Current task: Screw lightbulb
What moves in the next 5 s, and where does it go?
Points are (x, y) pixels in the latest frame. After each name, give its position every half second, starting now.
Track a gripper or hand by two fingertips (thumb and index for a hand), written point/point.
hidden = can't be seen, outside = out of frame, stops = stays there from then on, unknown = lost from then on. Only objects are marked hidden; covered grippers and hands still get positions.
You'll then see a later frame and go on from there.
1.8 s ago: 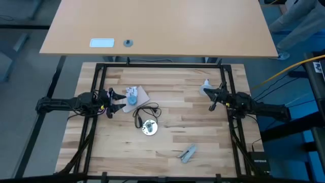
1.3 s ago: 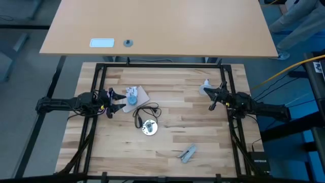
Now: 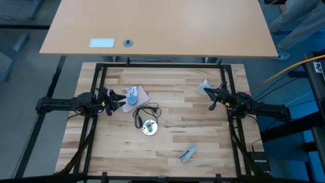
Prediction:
small blue round container: (132, 100) (132, 100) (132, 100) hidden (132, 100) (132, 100) (132, 98) (130, 93) (127, 85) (126, 81) (126, 81)
small white patterned box: (132, 91) (132, 91) (132, 91) (132, 91) (132, 91) (132, 91) (132, 91) (132, 88) (135, 81) (136, 79) (136, 79)
robot's left gripper: (127, 97)/(126, 102) (125, 90)/(124, 96) (136, 90)/(137, 96) (144, 98)/(144, 106) (143, 116)/(143, 121) (142, 119)/(143, 125) (134, 109)/(138, 113) (127, 99)/(132, 103) (121, 87)/(127, 91) (133, 100)/(136, 103) (133, 107)/(137, 111)
robot's right gripper: (204, 89)/(204, 89) (204, 89)/(204, 89) (204, 88)/(205, 88) (208, 83)/(208, 83) stops

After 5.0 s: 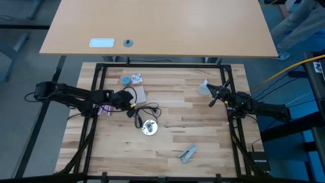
round metal lamp socket: (150, 128) (150, 128) (150, 128) (150, 128) (150, 128) (150, 128) (150, 127) (151, 124) (152, 119) stops
small blue round container: (126, 81) (126, 72) stops
small white patterned box: (136, 79) (139, 74) stops
flat pale grey pad: (132, 96) (128, 85) stops
robot's left gripper: (133, 107)/(137, 111) (126, 94)/(133, 96) (143, 101)/(145, 105) (145, 113)/(146, 119) (149, 116)/(149, 123) (148, 117)/(149, 123) (148, 116)/(149, 123) (149, 112)/(150, 118) (153, 105)/(153, 109) (159, 100)/(160, 104) (154, 113)/(153, 118)

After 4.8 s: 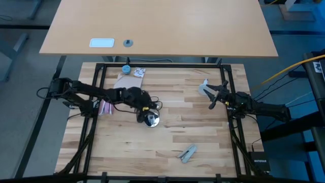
round metal lamp socket: (152, 119) (152, 119) (151, 120) (156, 117) (157, 112) stops
black power cord: (148, 108) (148, 108) (148, 108) (156, 106) (161, 100) stops
hand on the left: outside outside outside outside outside outside (316, 14)/(310, 15) (280, 10)/(274, 10) (253, 6)/(247, 4) stops
hand on the right: outside outside outside outside outside outside (321, 36)/(317, 40) (286, 36)/(281, 43) (258, 36)/(250, 46) (254, 36)/(246, 46) (254, 36)/(246, 46)
robot's left gripper: (155, 110)/(155, 114) (153, 115)/(153, 119) (150, 116)/(150, 120) (158, 112)/(157, 117) (159, 105)/(159, 109) (162, 103)/(162, 107) (162, 100)/(162, 105) (162, 97)/(162, 101) stops
robot's right gripper: (204, 90)/(206, 85) (204, 90)/(206, 85) (204, 90)/(206, 85) (204, 90)/(206, 85) (204, 89)/(206, 85) (204, 88)/(207, 84) (205, 87)/(208, 83) (213, 79)/(217, 75) (210, 80)/(214, 76) (208, 81)/(212, 78) (208, 81)/(212, 79)

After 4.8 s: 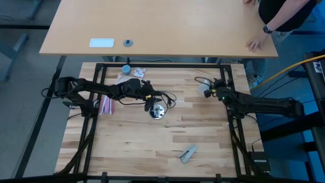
white light bulb: (205, 88) (205, 88) (205, 88) (202, 87) (197, 82) (193, 76) (193, 71) (191, 70) (188, 71) (184, 74) (183, 73)
hand on the right: (254, 36)/(246, 46) (254, 36)/(246, 46) (254, 36)/(246, 46) (254, 36)/(245, 46) (257, 36)/(246, 46) (259, 36)/(246, 46) stops
robot's right gripper: (210, 80)/(214, 78) (211, 77)/(215, 76) (211, 81)/(215, 80) (206, 86)/(210, 84) (198, 85)/(201, 84) (198, 77)/(200, 74) (199, 73)/(202, 69) (196, 75)/(198, 72) (192, 76)/(194, 73) (187, 79)/(189, 76) (189, 77)/(191, 73)

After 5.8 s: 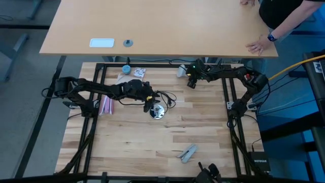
white light bulb: (184, 72) (183, 73) (182, 74) (181, 76) (174, 76) (173, 77) (172, 79) (171, 80) (170, 80) (169, 77) (165, 69)
hand on the left: (252, 7)/(245, 5) (252, 7)/(245, 5) (252, 7)/(245, 5) (252, 7)/(245, 5) (252, 7)/(245, 5) (252, 7)/(245, 5) (252, 7)/(245, 5) (252, 7)/(245, 5) (253, 7)/(245, 5) (259, 9)/(252, 8) (285, 17)/(281, 18)
hand on the right: (261, 35)/(245, 46) (261, 35)/(245, 46) (261, 35)/(245, 46) (261, 35)/(246, 46) (261, 35)/(246, 46) (261, 35)/(245, 46) (261, 35)/(245, 46) (261, 35)/(245, 46) (261, 35)/(246, 46) (269, 34)/(257, 43) (301, 29)/(299, 34)
robot's right gripper: (189, 78)/(191, 73) (187, 80)/(190, 73) (183, 80)/(185, 72) (180, 83)/(181, 76) (177, 79)/(177, 75) (176, 81)/(177, 78) (176, 83)/(176, 78) (173, 84)/(173, 79) (174, 84)/(174, 80) (172, 82)/(172, 77) (166, 72)/(166, 68)

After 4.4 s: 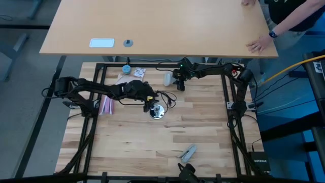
white light bulb: (170, 79) (165, 70) (165, 62) (171, 45) (190, 40) (190, 68) (186, 86) (185, 85) (183, 84) (181, 83) (179, 95)
hand on the left: (253, 7)/(245, 5) (285, 17)/(281, 18) outside outside outside outside outside outside outside outside outside
hand on the right: (261, 36)/(246, 45) (301, 28)/(298, 34) (302, 32)/(304, 37) outside outside outside outside outside outside outside outside
robot's left gripper: (159, 96)/(159, 101) (160, 95)/(160, 100) (153, 85)/(154, 90) (149, 87)/(150, 92) stops
robot's right gripper: (173, 83)/(173, 79) (167, 74)/(167, 69) (169, 66)/(168, 61) (173, 47)/(173, 41) (194, 52)/(194, 45) (194, 74)/(192, 67) (192, 90)/(190, 84) (187, 98)/(185, 93) (177, 93)/(174, 88) (187, 86)/(183, 81) (185, 96)/(180, 92)

